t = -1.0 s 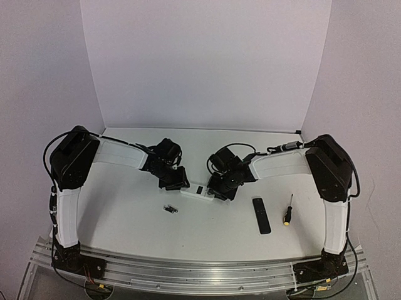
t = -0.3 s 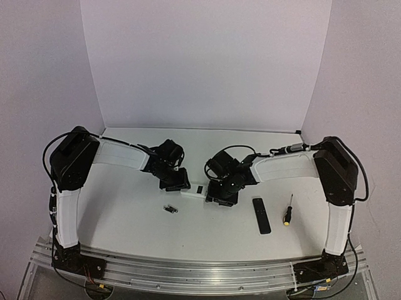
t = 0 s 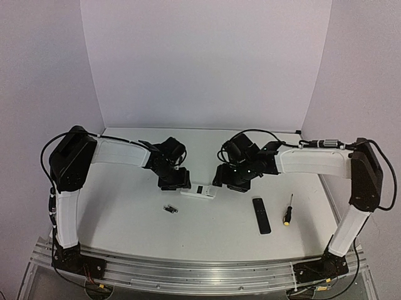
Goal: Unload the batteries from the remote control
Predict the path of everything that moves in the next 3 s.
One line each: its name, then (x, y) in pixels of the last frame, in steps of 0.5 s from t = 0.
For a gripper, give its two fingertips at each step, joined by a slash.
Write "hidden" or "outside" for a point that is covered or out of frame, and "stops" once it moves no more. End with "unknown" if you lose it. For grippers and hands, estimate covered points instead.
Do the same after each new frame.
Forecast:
robot's left gripper: (176, 188)/(190, 187) (174, 185)/(189, 183) (177, 189)/(190, 187) (176, 188)/(190, 186) (87, 151)/(107, 139) (84, 168)/(105, 163) (90, 167)/(111, 165)
robot's right gripper: (215, 183)/(230, 187) (215, 192)/(227, 195) (212, 188)/(223, 192) (211, 188)/(224, 193) (284, 162)/(303, 168) (285, 190)/(303, 189) (289, 182)/(305, 184)

